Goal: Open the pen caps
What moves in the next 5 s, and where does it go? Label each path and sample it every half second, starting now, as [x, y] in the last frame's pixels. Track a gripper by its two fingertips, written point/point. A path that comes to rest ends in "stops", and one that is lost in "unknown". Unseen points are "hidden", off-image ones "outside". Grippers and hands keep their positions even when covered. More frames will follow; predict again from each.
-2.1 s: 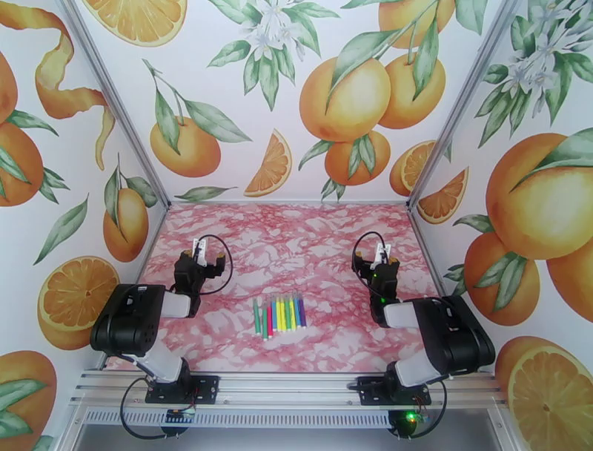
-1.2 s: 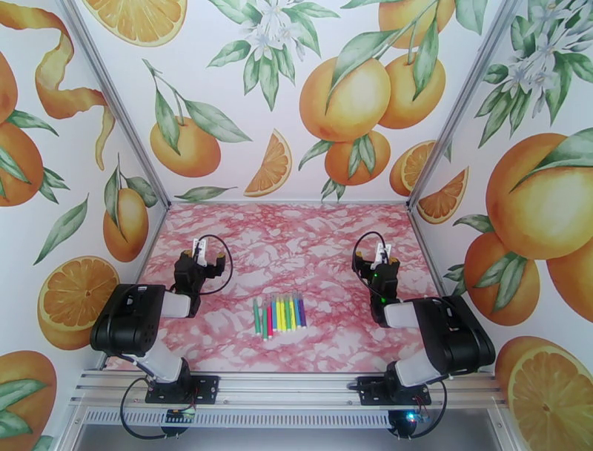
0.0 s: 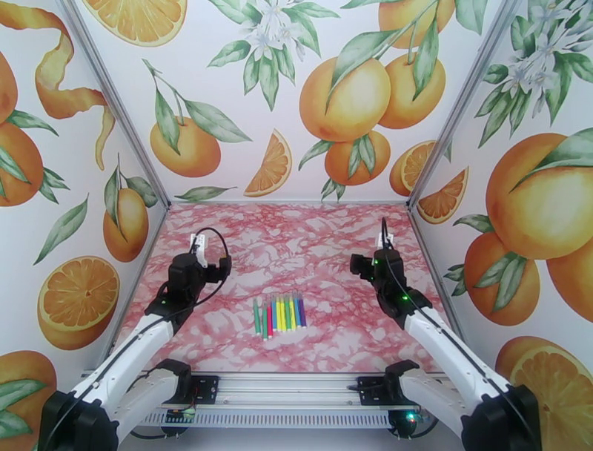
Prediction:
purple pen: [302, 311] [302, 311] [302, 311] [302, 311] [302, 311] [302, 311] [302, 310] [302, 308] [297, 296] [285, 295] [276, 295]
left gripper: [189, 257]/[227, 258] [202, 272]/[238, 273] [205, 276]/[240, 277] [205, 276]/[240, 278] [205, 276]/[239, 278] [205, 276]/[239, 278] [205, 276]/[239, 278] [206, 276]/[241, 278] [216, 274]/[248, 280] [232, 270]/[260, 278] [245, 268]/[266, 277]
right gripper: [355, 255]/[392, 259] [330, 284]/[360, 281] [308, 306]/[328, 301] [304, 310]/[321, 305] [301, 313]/[315, 309] [299, 316]/[309, 313] [300, 315]/[307, 314] [301, 312]/[306, 311] [296, 300]/[301, 298] [285, 300]/[290, 298] [277, 301]/[282, 298]

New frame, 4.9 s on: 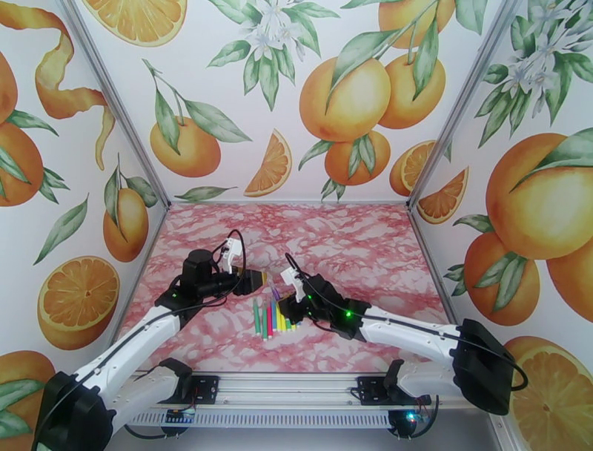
purple pen: [277, 296] [273, 293] [273, 293] [273, 293] [274, 293] [275, 294] [281, 299] [303, 286] [329, 270] [353, 257] [370, 263]
left gripper: [243, 268]/[265, 277] [255, 269]/[270, 277] [261, 271]/[271, 277] [267, 274]/[273, 277] [272, 275]/[274, 277] [272, 275]/[274, 277] [261, 260]/[262, 262] [242, 258]/[244, 260] [222, 259]/[224, 261] [205, 262]/[207, 264] [200, 266]/[203, 267]
right gripper: [278, 302]/[283, 299] [274, 300]/[279, 297] [274, 299]/[279, 297] [273, 299]/[278, 296] [273, 299]/[278, 296] [274, 298]/[280, 295] [282, 305]/[287, 301] [303, 293]/[308, 290] [327, 275]/[333, 274] [350, 262]/[356, 262] [367, 267]/[372, 267]

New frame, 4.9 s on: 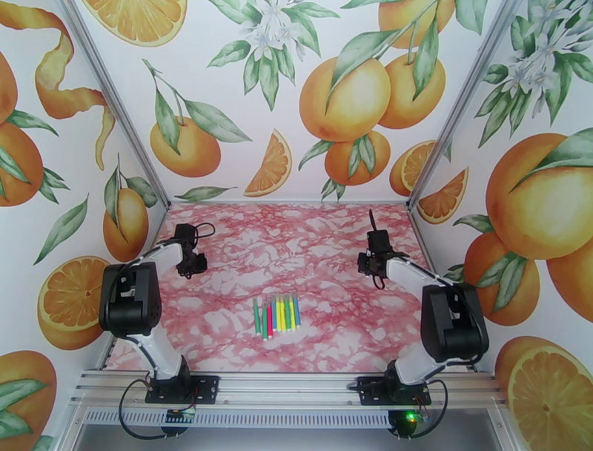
purple pen: [369, 261] [375, 271] stops
left gripper: [200, 266]/[203, 267] [201, 265]/[204, 266] [198, 265]/[207, 265] [203, 263]/[217, 264] [207, 261]/[228, 262] [211, 262]/[237, 265] [216, 277]/[241, 280] stops
right gripper: [365, 265]/[371, 265] [372, 273]/[378, 273] [373, 275]/[382, 275] [359, 271]/[373, 271] [344, 268]/[365, 267] [327, 273]/[350, 270] [300, 306]/[318, 301] [292, 316]/[305, 312] [293, 316]/[303, 314] [294, 316]/[301, 314] [294, 313]/[299, 312]

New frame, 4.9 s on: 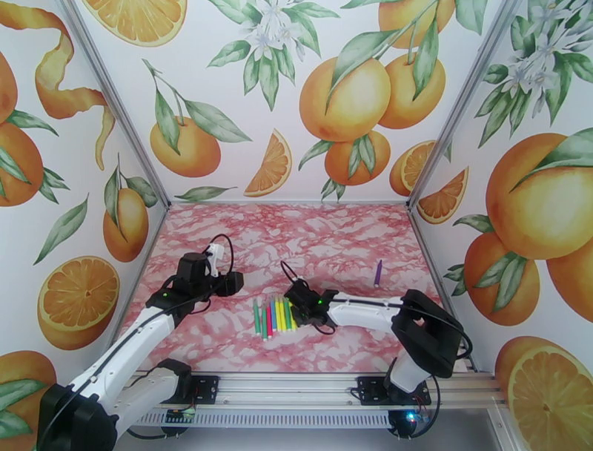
blue pen: [296, 310] [294, 297] [283, 293] [277, 297] [276, 297] [275, 296] stops
left gripper: [217, 276]/[242, 279] [225, 270]/[249, 275] [246, 271]/[264, 277] [261, 276]/[273, 282] [265, 277]/[274, 282] [268, 277]/[274, 281] [271, 277]/[274, 280] [272, 277]/[274, 280] [272, 277]/[274, 279] stops
right gripper: [295, 315]/[299, 314] [293, 305]/[298, 303] [283, 302]/[288, 300] [277, 303]/[282, 300] [275, 303]/[280, 300] [274, 302]/[279, 299] [272, 301]/[278, 299] stops

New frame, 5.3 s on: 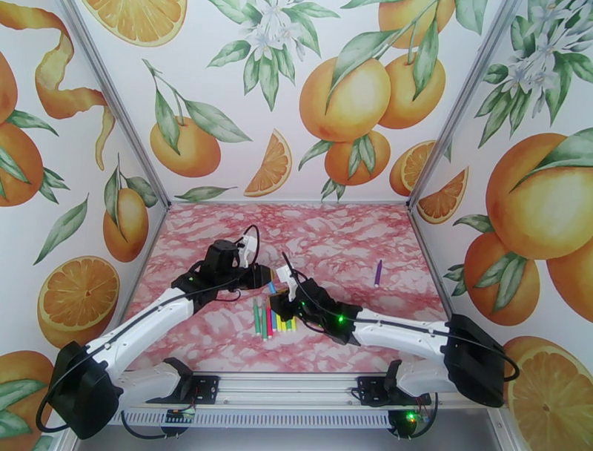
blue pen: [274, 292] [273, 292] [273, 295] [288, 301] [310, 282] [332, 265] [347, 259] hidden [368, 271] stops
left gripper: [272, 273]/[274, 275] [270, 272]/[271, 274] [259, 267]/[261, 269] [232, 253]/[234, 254] [227, 254]/[230, 255] [222, 256]/[225, 257] [217, 260]/[219, 261] [212, 261]/[215, 262] [211, 265]/[214, 266] stops
right gripper: [272, 297]/[278, 294] [272, 297]/[278, 294] [273, 300]/[279, 297] [289, 308]/[294, 305] [309, 289]/[314, 288] [329, 272]/[334, 272] [346, 267]/[352, 267] [357, 268]/[362, 268] [365, 272]/[370, 272] stops

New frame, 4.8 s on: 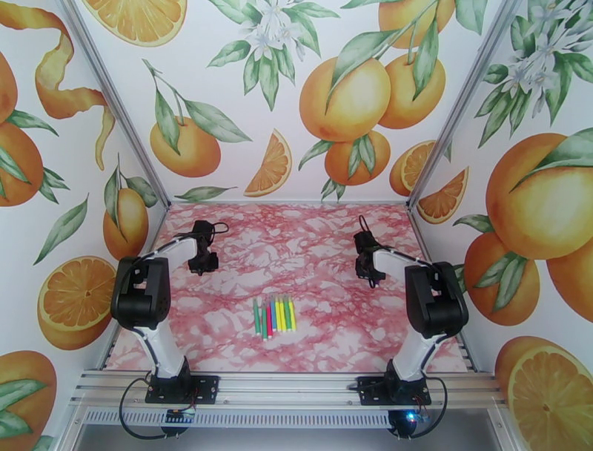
left gripper: [209, 265]/[214, 266] [206, 265]/[216, 266] [200, 263]/[215, 264] [202, 264]/[219, 265] [207, 267]/[227, 268] [213, 271]/[234, 272] stops
right gripper: [366, 275]/[372, 275] [362, 275]/[374, 275] [351, 269]/[368, 269] [335, 278]/[353, 277] [316, 298]/[333, 295] [297, 317]/[313, 314] [291, 318]/[304, 315] [287, 318]/[297, 316] [288, 319]/[297, 317] stops

